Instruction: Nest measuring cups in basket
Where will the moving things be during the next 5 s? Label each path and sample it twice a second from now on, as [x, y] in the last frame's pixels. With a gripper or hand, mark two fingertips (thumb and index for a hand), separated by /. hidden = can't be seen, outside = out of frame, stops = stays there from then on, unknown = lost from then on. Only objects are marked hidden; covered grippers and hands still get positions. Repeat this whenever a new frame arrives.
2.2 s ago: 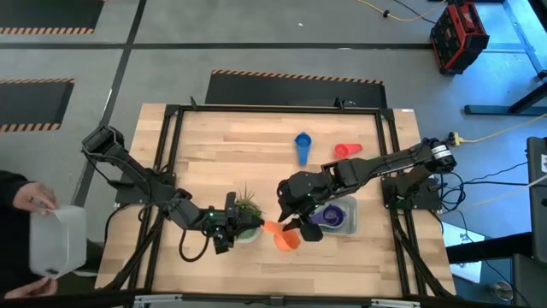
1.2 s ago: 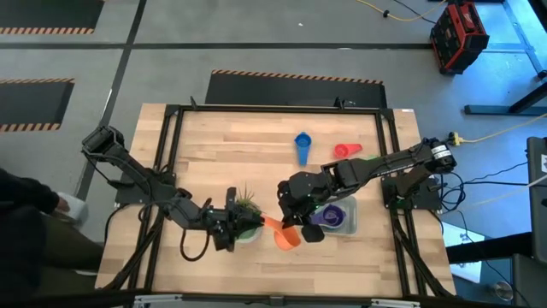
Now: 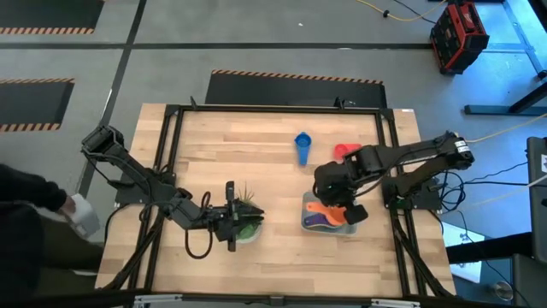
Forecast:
hand on the left: [67, 216]/[74, 211] [70, 189]/[79, 183] [62, 217]/[71, 215] [62, 215]/[71, 210] [61, 213]/[70, 208] [60, 211]/[68, 206] [54, 229]/[67, 225] [48, 245]/[67, 241] [52, 241]/[68, 236] [58, 231]/[69, 225] [58, 197]/[67, 191]
robot's left gripper: [264, 212]/[264, 217] [266, 208]/[266, 213] [268, 200]/[269, 205] stops
robot's right gripper: [333, 205]/[333, 205] [334, 207]/[333, 207] [330, 207]/[329, 207] [329, 208]/[328, 207] [329, 208]/[327, 207] [328, 209]/[326, 207] [330, 208]/[329, 206] [335, 215]/[333, 212] [335, 213]/[331, 208] [334, 209]/[331, 203] [335, 160]/[334, 153]

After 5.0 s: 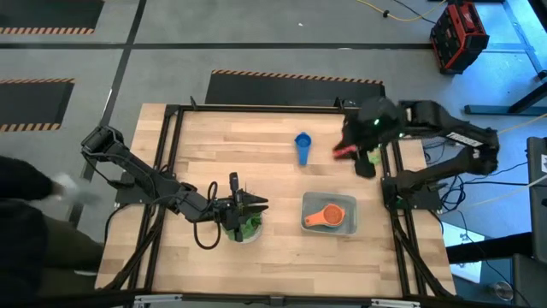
blue measuring cup: [303, 147] [303, 147] [303, 147] [303, 147] [303, 147] [303, 147] [303, 148] [305, 149] [313, 154] [315, 185] [306, 193]
hand on the left: [58, 197]/[67, 191] outside [66, 213]/[74, 209] [68, 208]/[77, 204] [67, 161]/[76, 155] [63, 202]/[72, 197] [62, 221]/[73, 217] [53, 220]/[68, 218] [50, 216]/[63, 208] [52, 214]/[62, 208] [55, 211]/[64, 206]
hand on the right: outside outside outside outside outside [93, 22]/[98, 27] [121, 54]/[126, 62] [111, 74]/[116, 83] [73, 97]/[80, 107] [75, 92]/[81, 108] [83, 87]/[88, 104]
robot's left gripper: [268, 201]/[269, 206] [271, 191]/[272, 196] [273, 176]/[274, 181] [273, 177]/[274, 182] [272, 177]/[274, 182] [258, 156]/[259, 161] [235, 168]/[235, 173] [231, 172]/[232, 176] stops
robot's right gripper: [335, 160]/[334, 153] [325, 123]/[327, 117] [311, 122]/[314, 117] [309, 132]/[312, 128] [308, 136]/[310, 133] [305, 141]/[308, 138] [306, 141]/[307, 139] [307, 140]/[307, 140] [317, 145]/[317, 145] [318, 175]/[318, 175] [313, 191]/[313, 191]

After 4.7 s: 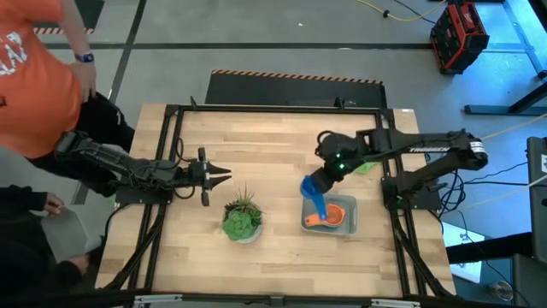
blue measuring cup: [313, 194] [301, 192] [287, 170] [273, 149] [263, 136] stops
hand on the left: [56, 213]/[65, 207] [54, 210]/[63, 204] [46, 205]/[57, 198] [39, 200]/[51, 192] [36, 198]/[48, 191] [39, 200]/[49, 196] [41, 200]/[50, 196] [40, 199]/[50, 195] outside outside outside
hand on the right: [79, 87]/[85, 103] [85, 87]/[91, 104] [86, 87]/[92, 104] [87, 86]/[93, 103] [88, 86]/[92, 103] [87, 86]/[91, 103] [87, 86]/[91, 103] [87, 86]/[91, 103] [87, 86]/[91, 102] [77, 98]/[81, 115] [65, 114]/[68, 131]
robot's left gripper: [231, 172]/[232, 176] [232, 172]/[232, 176] [230, 166]/[230, 171] [238, 165]/[238, 174] [252, 162]/[254, 170] [252, 156]/[255, 164] [252, 152]/[255, 160] [254, 150]/[256, 158] stops
robot's right gripper: [315, 184]/[315, 184] [303, 180]/[304, 180] [289, 138]/[289, 138] [281, 123]/[281, 123] [269, 124]/[269, 123] [265, 124]/[265, 124] stops

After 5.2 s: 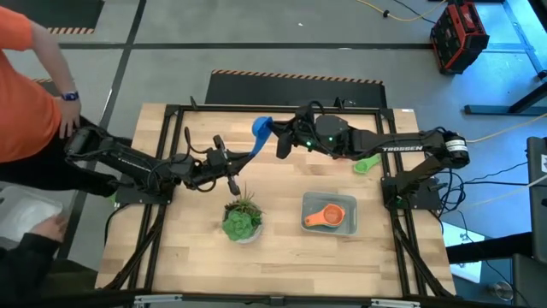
hand on the right: [60, 120]/[62, 138] [37, 129]/[43, 139] [47, 123]/[46, 132] [68, 104]/[77, 110] [62, 127]/[58, 142] [63, 128]/[66, 144] [72, 124]/[80, 135] [79, 115]/[91, 123] [85, 99]/[95, 106] [87, 94]/[97, 101] [83, 107]/[93, 113]

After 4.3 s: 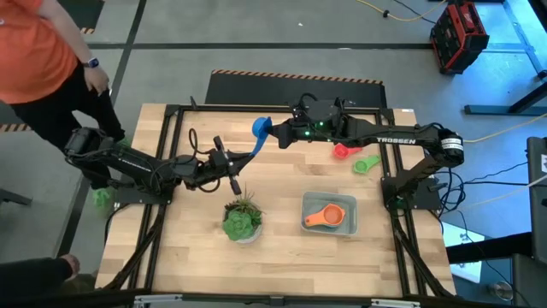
blue measuring cup: [261, 133] [256, 129] [252, 125] [248, 121] [253, 128] [259, 134] [261, 137] [261, 139] [254, 142] [249, 147] [249, 151]
hand on the right: [89, 89]/[98, 96] [84, 102]/[94, 108] [80, 114]/[90, 121] [75, 127]/[86, 133] [70, 118]/[80, 125] [64, 110]/[73, 116] [40, 112]/[50, 120] [27, 116]/[31, 131] [26, 118]/[26, 134] [13, 114]/[19, 124] outside
robot's left gripper: [254, 153]/[255, 154] [254, 153]/[255, 154] [253, 151]/[253, 151] [244, 142]/[244, 142] [252, 154]/[252, 154] [252, 155]/[252, 155] [252, 155]/[252, 156] [253, 158]/[253, 158] [248, 157]/[248, 157] [241, 162]/[241, 162] [241, 163]/[241, 164]
robot's right gripper: [264, 131]/[265, 131] [264, 132]/[265, 131] [265, 131]/[266, 131] [273, 143]/[273, 142] [281, 140]/[282, 139] [280, 140]/[281, 139] [280, 138]/[281, 137] [279, 135]/[280, 134] [279, 136]/[280, 135] [278, 141]/[279, 140] [278, 142]/[278, 140]

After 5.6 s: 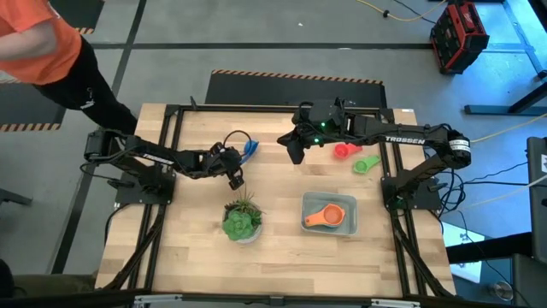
robot's right gripper: [278, 141]/[278, 140] [277, 141]/[278, 140] [276, 145]/[277, 144] [276, 142]/[276, 140] [272, 149]/[276, 140] [278, 153]/[281, 140] [277, 156]/[278, 142] [277, 157]/[278, 143] [277, 157]/[278, 143] [277, 157]/[278, 143] [282, 158]/[282, 144]

